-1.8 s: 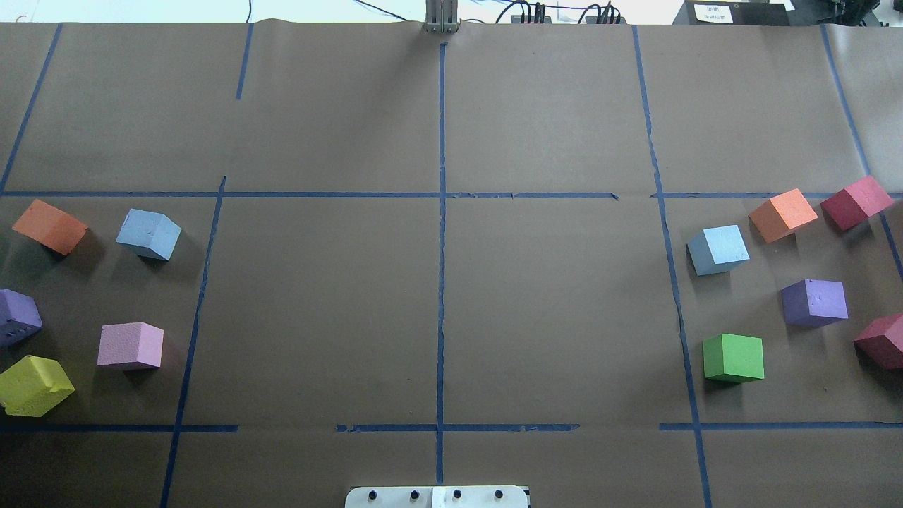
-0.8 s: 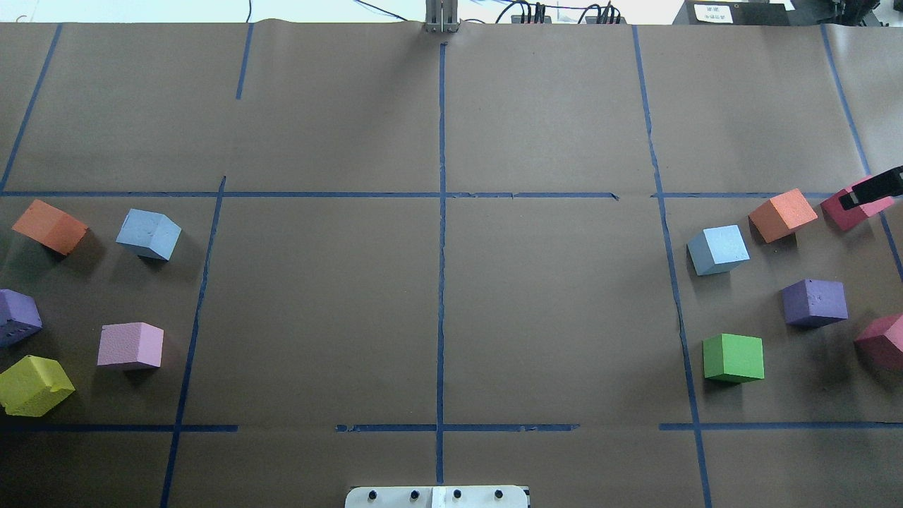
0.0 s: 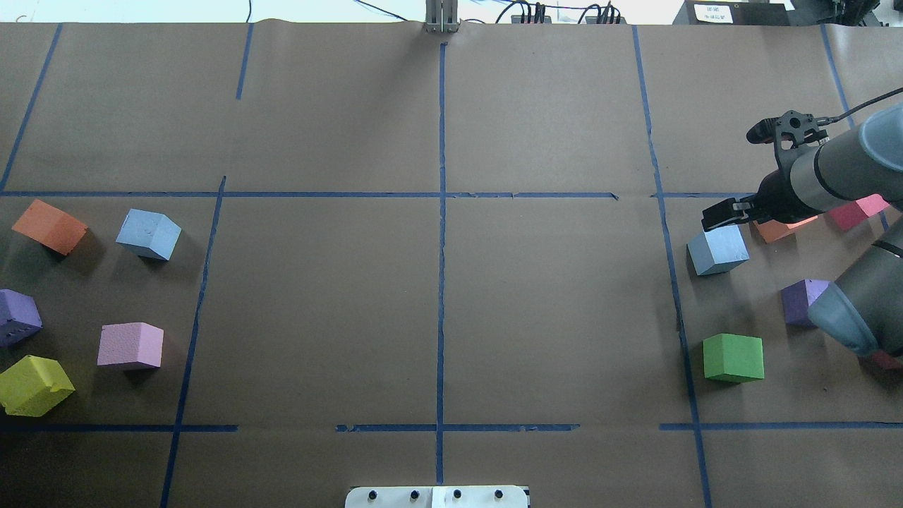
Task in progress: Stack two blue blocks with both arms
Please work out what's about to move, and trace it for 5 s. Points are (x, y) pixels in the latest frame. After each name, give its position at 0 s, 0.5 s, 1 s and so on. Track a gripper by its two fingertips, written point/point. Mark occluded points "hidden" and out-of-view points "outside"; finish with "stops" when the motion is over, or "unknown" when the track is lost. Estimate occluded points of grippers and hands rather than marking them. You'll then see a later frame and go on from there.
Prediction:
light blue block: (718, 250) (718, 250) (716, 249) (675, 238) (634, 226) (592, 215) (483, 216) (442, 231) (435, 238) stops
robot's right gripper: (707, 225)/(756, 217) (706, 239)/(755, 232) (701, 252)/(749, 244) (697, 260)/(744, 251) (687, 252)/(717, 246) (583, 222)/(615, 219) (462, 219)/(493, 220) (424, 239)/(455, 240) (413, 242)/(461, 242) (414, 209)/(468, 210) (564, 165)/(617, 156)

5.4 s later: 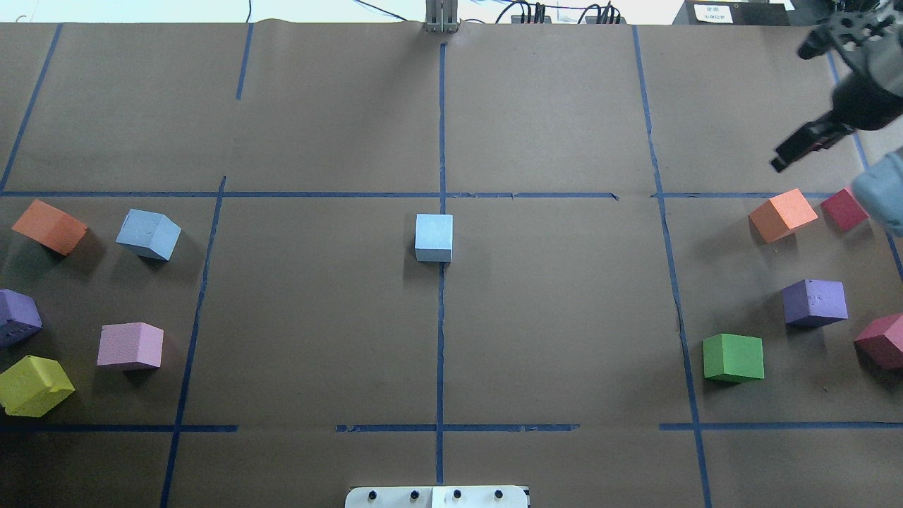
light blue block: (148, 234) (148, 234) (148, 234) (148, 234) (148, 234) (148, 234) (148, 234) (148, 234) (156, 233) (250, 219) (355, 203)
robot's left gripper: outside outside outside (27, 209)/(78, 224) (76, 202)/(126, 215) (98, 219)/(146, 232) (112, 224)/(160, 235) (124, 233)/(172, 242) (141, 239)/(173, 246) (192, 211)/(222, 214) (328, 201)/(359, 200)
robot's right gripper: (775, 167)/(821, 145) outside outside stops

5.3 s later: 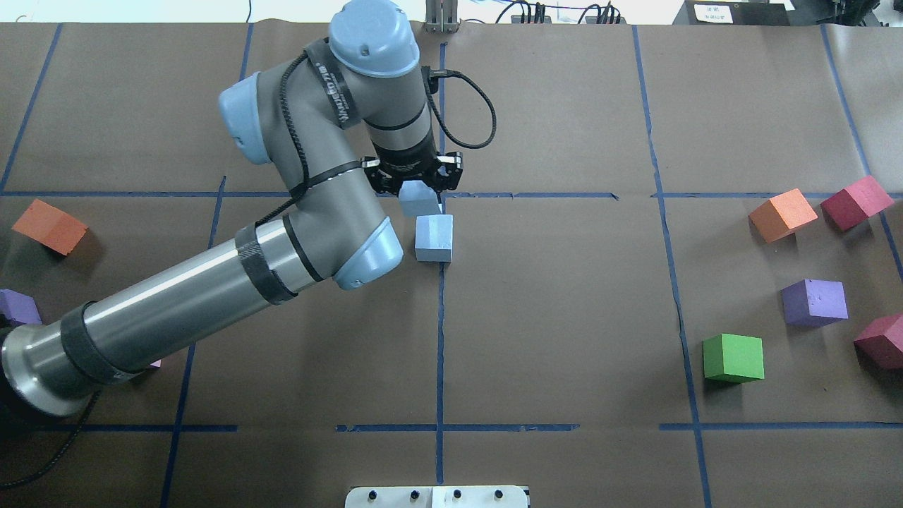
light blue block: (419, 193) (434, 214) (432, 220) stops
robot's left gripper: (401, 201)/(433, 200) (423, 223)/(454, 222) (416, 229)/(447, 229) (411, 229)/(454, 230) (409, 221)/(464, 220) (349, 197)/(406, 198) (167, 184)/(222, 198) outside outside outside outside

